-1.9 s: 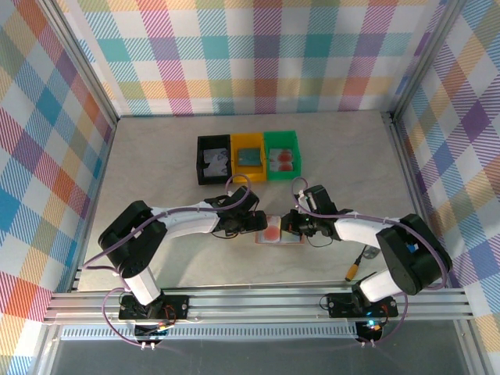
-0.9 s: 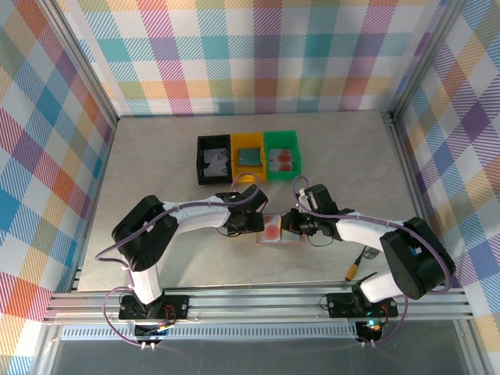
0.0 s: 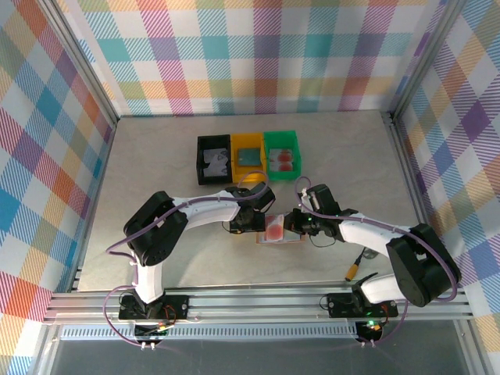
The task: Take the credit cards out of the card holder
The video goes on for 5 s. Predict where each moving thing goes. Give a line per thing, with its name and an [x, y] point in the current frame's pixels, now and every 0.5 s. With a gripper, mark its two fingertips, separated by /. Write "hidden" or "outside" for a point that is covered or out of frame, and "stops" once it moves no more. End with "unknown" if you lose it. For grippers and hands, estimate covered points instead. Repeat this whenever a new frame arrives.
white card with red circles: [275, 228] [278, 227] [281, 226] [283, 226] [281, 226] [277, 225] [271, 223] [269, 223] stops
robot's left gripper: [240, 232]/[257, 232] [240, 232]/[257, 232] [239, 232]/[258, 232] [240, 231]/[261, 231] [230, 238]/[254, 238] [233, 232]/[255, 231] [251, 230]/[268, 229] [260, 228]/[272, 225] [265, 223]/[273, 221] [266, 225]/[270, 223] [266, 223]/[269, 222]

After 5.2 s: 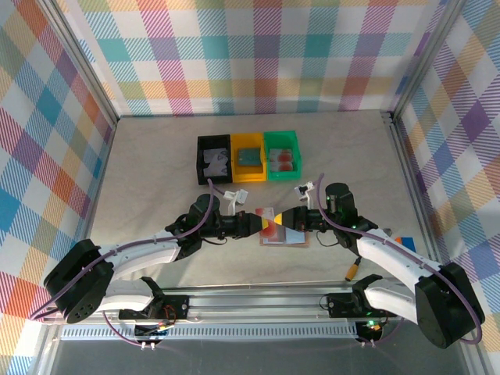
white card with red circles: [266, 223] [258, 214] [251, 205] [251, 201] [256, 201] [260, 201] [262, 201] [263, 201] [268, 201] [275, 192] [281, 176]
robot's left gripper: [266, 224]/[268, 224] [265, 223]/[265, 223] [249, 211]/[249, 211] [257, 202]/[257, 202] [266, 204]/[266, 204] [264, 203]/[264, 203] [265, 203]/[265, 203] [265, 203]/[265, 203] [266, 206]/[269, 202] [248, 205]/[256, 199] [211, 201]/[232, 194]
robot's right gripper: [275, 220]/[275, 220] [276, 218]/[276, 218] [275, 210]/[282, 212] [273, 209]/[278, 213] [272, 205]/[276, 210] [269, 206]/[271, 208] [270, 206]/[272, 207] [272, 206]/[272, 206] [275, 205]/[275, 205] [283, 198]/[283, 198] [293, 170]/[293, 170]

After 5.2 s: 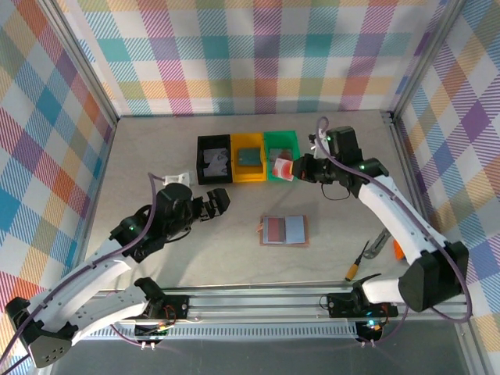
white card with red circles: [284, 170] [283, 163] [283, 154] [282, 153] stops
robot's left gripper: [199, 201]/[224, 194] [188, 204]/[217, 199] [188, 203]/[217, 198] [191, 202]/[220, 198] [192, 201]/[221, 197] [192, 203]/[221, 199] [192, 204]/[221, 200] [192, 204]/[221, 200] [192, 205]/[221, 200] [199, 208]/[227, 203] [221, 214]/[249, 211]
robot's right gripper: [291, 170]/[291, 170] [289, 162]/[289, 162] [289, 150]/[289, 150] [286, 149]/[286, 149] [283, 155]/[283, 155] [277, 153]/[277, 153] [277, 153]/[279, 154] [276, 151]/[282, 152] [278, 147]/[285, 148] [277, 141]/[285, 142] [282, 178]/[290, 181]

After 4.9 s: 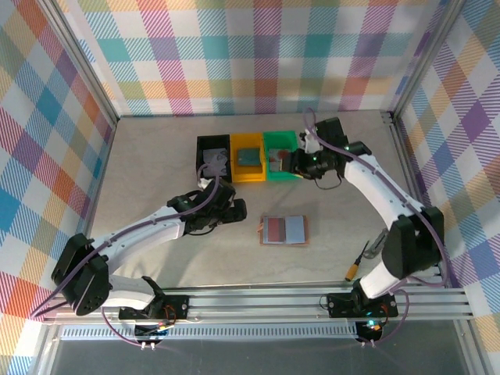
robot's left gripper: [212, 214]/[240, 210] [234, 222]/[262, 220] [241, 226]/[269, 225] [241, 231]/[267, 230] [240, 235]/[266, 235] [240, 235]/[266, 235] [240, 235]/[266, 235] [248, 224]/[274, 221] [264, 224]/[286, 218] [266, 226]/[288, 219] [265, 219]/[288, 212]
robot's right gripper: [282, 168]/[289, 171] [281, 207]/[289, 210] [281, 216]/[287, 219] [281, 223]/[285, 225] [283, 229]/[286, 230] [283, 229]/[287, 231] [283, 229]/[287, 231] [284, 230]/[286, 231] [285, 231]/[287, 232] [288, 228]/[289, 229] [294, 226]/[294, 226]

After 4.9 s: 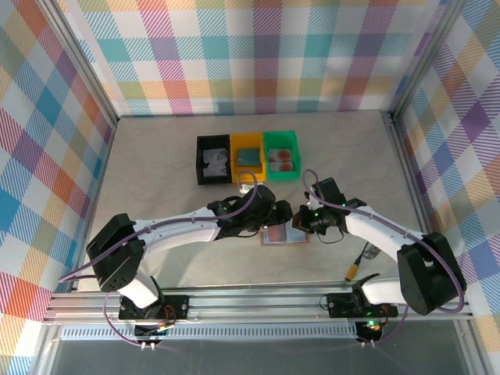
robot's left gripper: [265, 219]/[287, 213] [267, 223]/[289, 214] [274, 229]/[294, 218] [277, 235]/[298, 225] [270, 235]/[292, 227] [269, 236]/[291, 229] [267, 236]/[290, 230] [270, 235]/[293, 229] stops
robot's right gripper: [292, 226]/[292, 226] [298, 230]/[298, 230] stops

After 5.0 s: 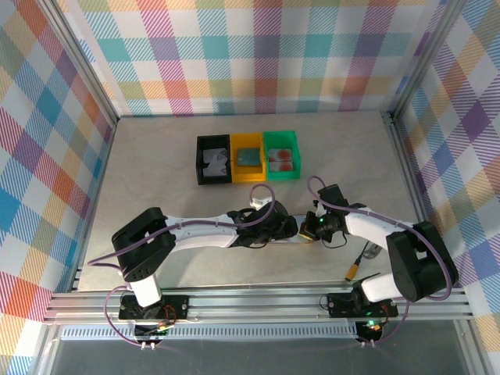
robot's left gripper: [269, 232]/[291, 227] [271, 234]/[293, 229] [271, 234]/[294, 229] [270, 233]/[293, 229] [271, 234]/[293, 229] [272, 234]/[295, 229] [275, 233]/[297, 229] [275, 233]/[297, 227] [276, 232]/[298, 226] [278, 232]/[300, 225] [282, 230]/[303, 223]

